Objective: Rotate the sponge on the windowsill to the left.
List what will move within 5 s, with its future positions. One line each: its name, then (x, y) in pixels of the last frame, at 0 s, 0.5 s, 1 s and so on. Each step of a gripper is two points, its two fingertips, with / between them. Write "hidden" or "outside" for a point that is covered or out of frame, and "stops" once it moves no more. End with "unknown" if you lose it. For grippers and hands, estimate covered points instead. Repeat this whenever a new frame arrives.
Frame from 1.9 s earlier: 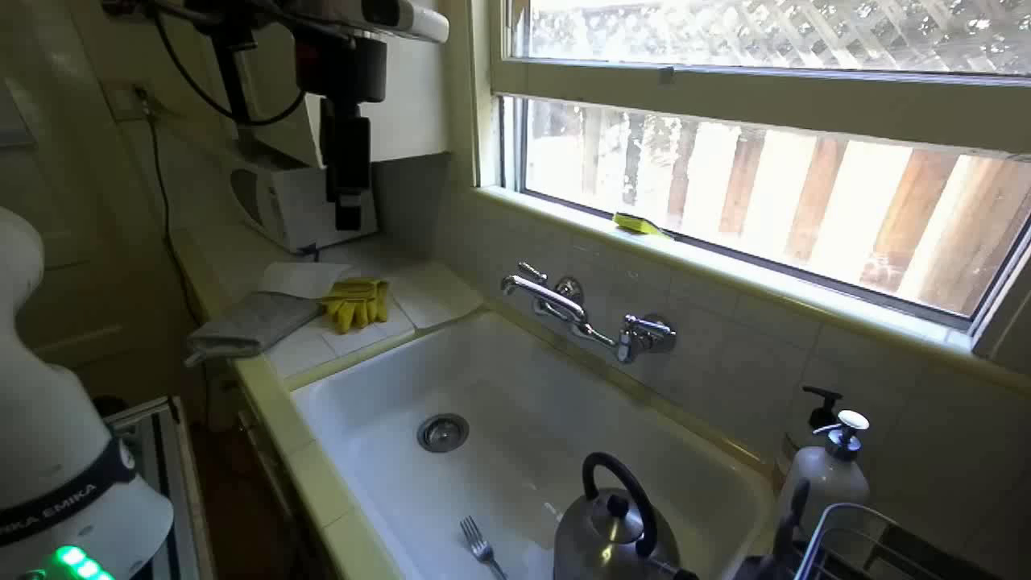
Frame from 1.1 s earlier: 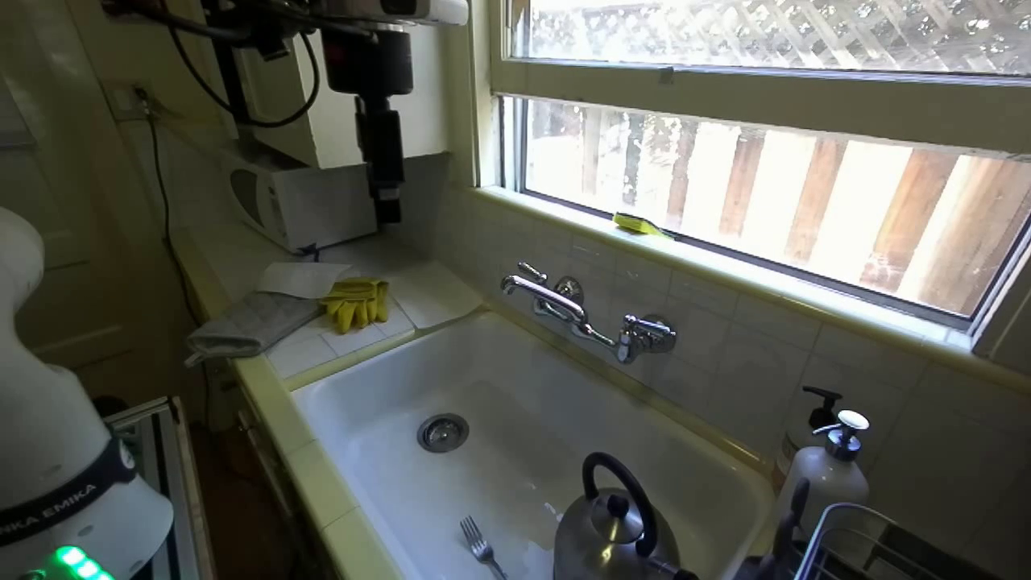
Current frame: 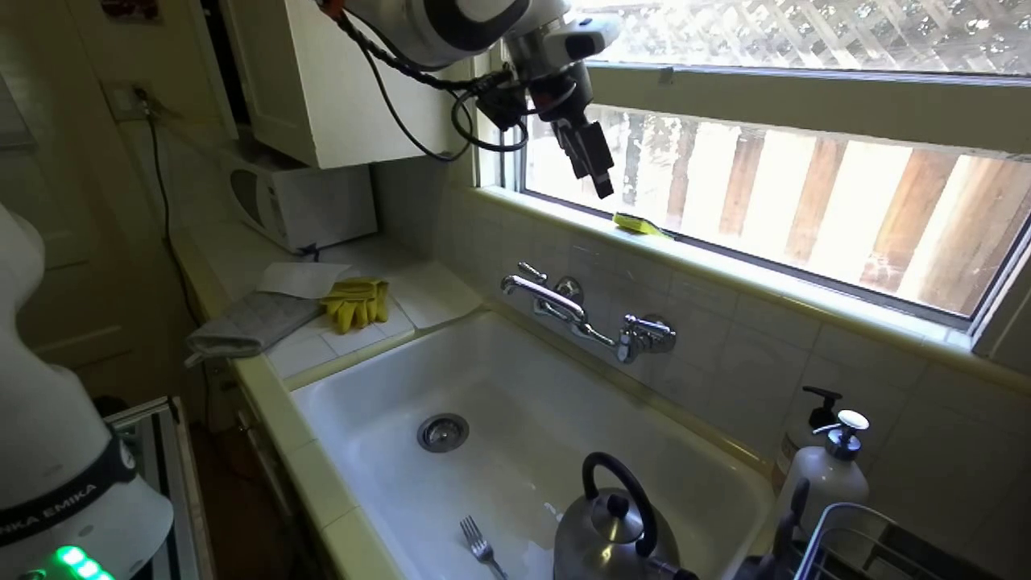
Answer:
gripper: (608, 195)/(585, 179) (622, 200)/(599, 183) (628, 201)/(606, 183) (636, 215)/(616, 192) (647, 219)/(626, 196) (650, 216)/(629, 195) (651, 221)/(629, 200) (650, 227)/(634, 213) (647, 223)/(643, 220) (647, 221)/(646, 220) (648, 215)/(647, 214)

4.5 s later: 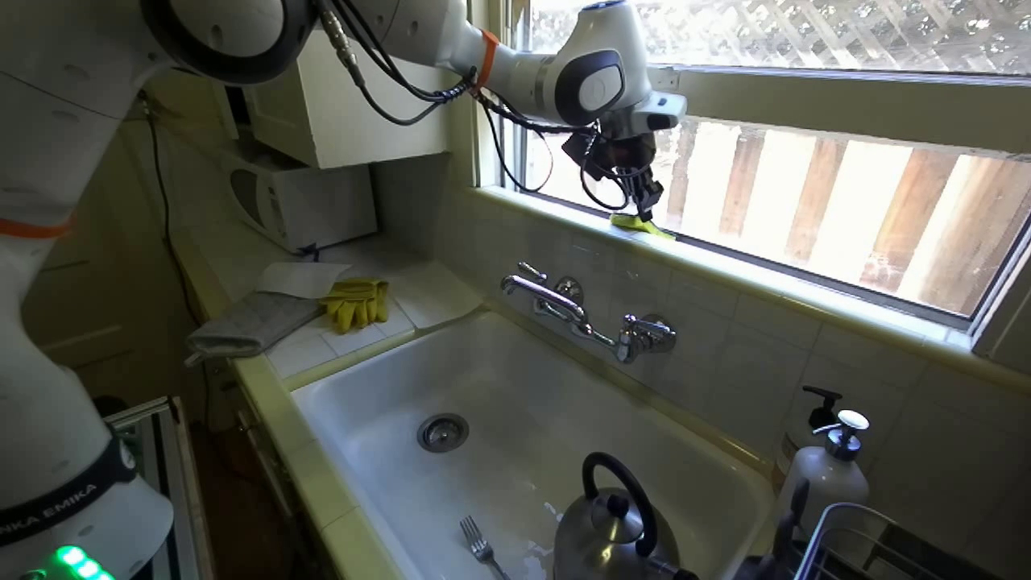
gripper: (647, 220)/(646, 220) (647, 215)/(646, 214) (637, 222)/(637, 222) (629, 224)/(630, 223) (619, 230)/(620, 229) (616, 227)/(617, 226) (606, 227)/(608, 226) (608, 227)/(609, 226) (606, 224)/(607, 224) (605, 223)/(607, 223) (599, 224)/(615, 217)

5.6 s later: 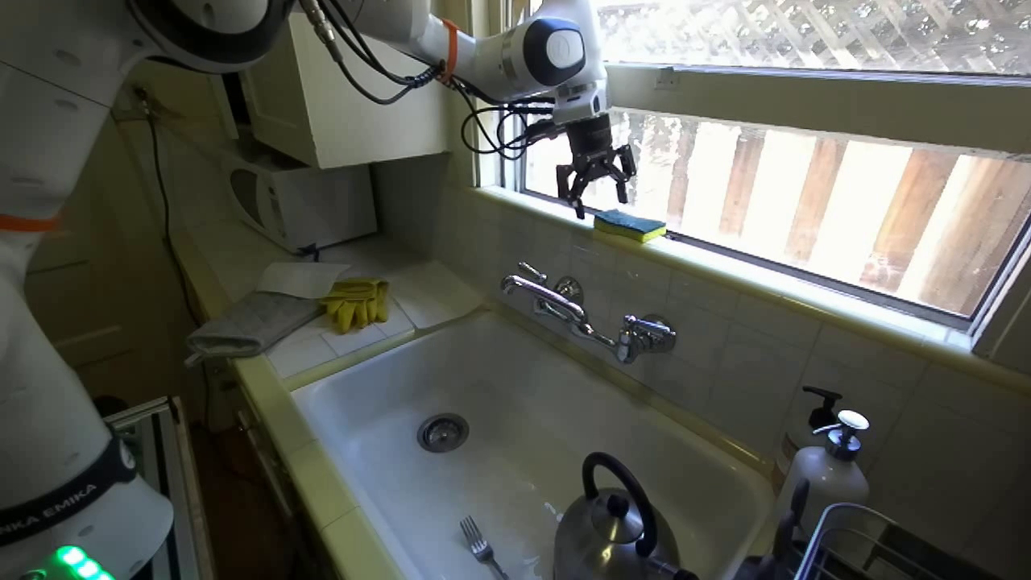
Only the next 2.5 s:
gripper: (585, 219)/(623, 204) (578, 209)/(617, 195) (581, 196)/(611, 181) (594, 184)/(605, 167) (607, 182)/(595, 163) (611, 182)/(579, 166)

